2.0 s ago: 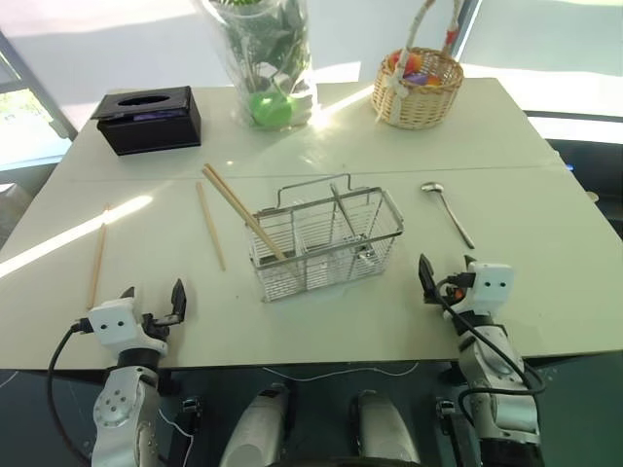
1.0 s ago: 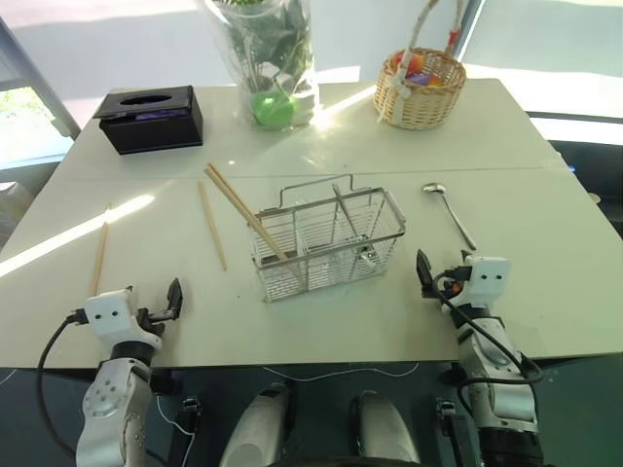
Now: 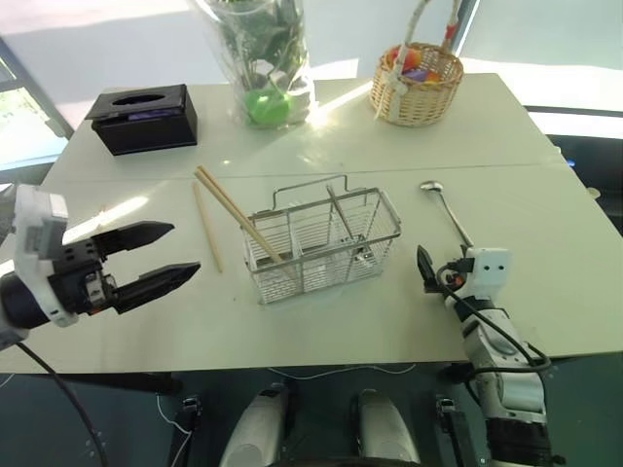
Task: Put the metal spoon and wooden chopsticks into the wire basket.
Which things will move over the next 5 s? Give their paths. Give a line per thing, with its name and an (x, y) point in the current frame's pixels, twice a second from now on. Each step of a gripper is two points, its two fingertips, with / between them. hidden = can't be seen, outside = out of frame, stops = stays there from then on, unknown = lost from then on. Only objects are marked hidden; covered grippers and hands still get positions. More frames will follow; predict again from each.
metal spoon: (451, 213) (451, 213) (452, 212) (459, 209) (456, 208) (453, 195) (452, 134) (459, 61) (410, 92) (377, 124) (362, 139)
left gripper: (174, 226)/(201, 264) (195, 233)/(215, 276) (202, 227)/(227, 269) (192, 231)/(222, 271) (192, 226)/(222, 266) (193, 222)/(223, 262) (202, 221)/(227, 263) (214, 212)/(234, 256) (230, 202)/(247, 244) (224, 201)/(241, 245) (204, 206)/(225, 250)
right gripper: (419, 244)/(461, 245) (438, 225)/(479, 221) (415, 222)/(453, 198) (420, 209)/(457, 182) (424, 208)/(459, 184) (432, 195)/(459, 178) (440, 132)/(457, 123) (454, 59)/(464, 57) (403, 91)/(413, 92) (370, 121)/(379, 122) (354, 135)/(365, 137)

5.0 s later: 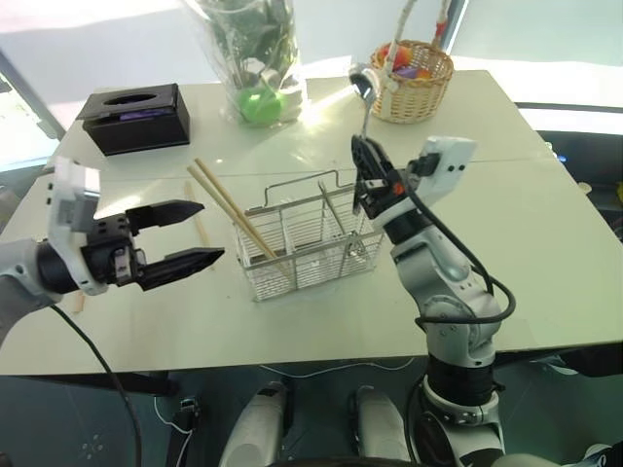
metal spoon: (362, 139) (349, 216) (353, 220) (358, 219) stops
wooden chopstick: (211, 226) (211, 226) (211, 226) (211, 226) (211, 226) (211, 226) (211, 226) (195, 227) (106, 159) (170, 74) (236, 70)
left gripper: (204, 206)/(225, 250) (197, 207)/(218, 249) (129, 197)/(168, 208) (137, 202)/(181, 205) (142, 201)/(190, 199) (167, 197)/(213, 193) (169, 204)/(212, 200) (190, 223)/(198, 222) (100, 141)/(107, 142) (169, 18)/(176, 22) (232, 2)/(238, 5)
right gripper: (354, 135)/(365, 137) (341, 131)/(385, 131) (387, 67)/(395, 63) (373, 142)/(378, 137) (365, 186)/(367, 180) (362, 185)/(365, 179) (364, 170)/(367, 164) (366, 163)/(369, 159) (375, 167)/(378, 161) (378, 226)/(381, 221) (379, 228)/(381, 223)

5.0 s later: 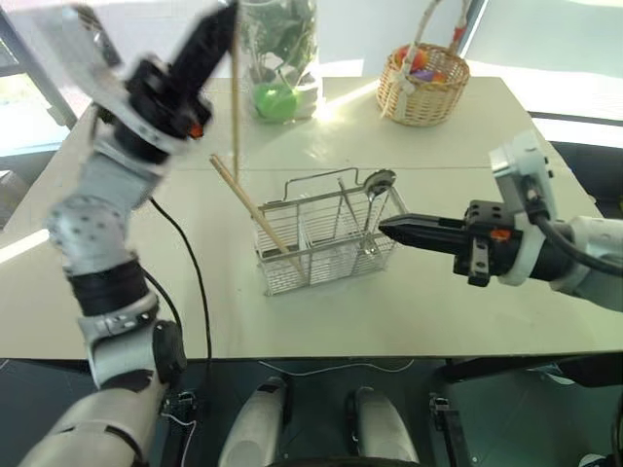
wooden chopstick: (236, 70) (275, 103) (288, 110) (283, 207) (289, 210) (295, 213) (300, 216) stops
wooden chopstick: hidden (98, 257) (98, 257) (98, 257) (98, 257) (98, 257) (98, 257) (84, 249) (80, 212) (130, 3) (237, 32)
left gripper: (232, 2)/(238, 5) (277, 71)/(283, 75) (292, 86)/(298, 90) (288, 88)/(311, 99) (203, 142)/(233, 150) (119, 197)/(155, 200) (53, 249)/(96, 249) (70, 260)/(84, 261) (76, 222)/(84, 224) (103, 0)/(111, 0) (236, 42)/(241, 46)
right gripper: (379, 228)/(381, 223) (375, 225)/(378, 220) (375, 217)/(378, 212) (375, 211)/(378, 206) (376, 212)/(379, 207) (377, 212)/(380, 207) (378, 213)/(381, 207) (378, 208)/(381, 202) (378, 205)/(381, 199) (390, 218)/(393, 213) (389, 218)/(392, 213)

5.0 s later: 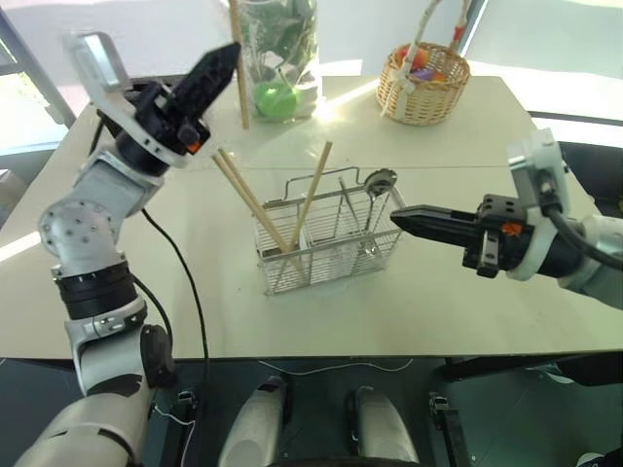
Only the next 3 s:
wooden chopstick: (237, 32) (285, 69) (296, 88) (299, 92) (311, 95) (307, 102) (315, 102)
left gripper: (236, 42)/(241, 46) (277, 108)/(281, 112) (284, 132)/(289, 136) (285, 138)/(290, 143) (298, 138)/(303, 144) (290, 152)/(295, 159) (293, 153)/(299, 160)
right gripper: (389, 218)/(392, 213) (386, 219)/(389, 214) (386, 215)/(389, 211) (386, 211)/(389, 206) (382, 212)/(385, 207) (379, 210)/(382, 205) (377, 209)/(380, 204)

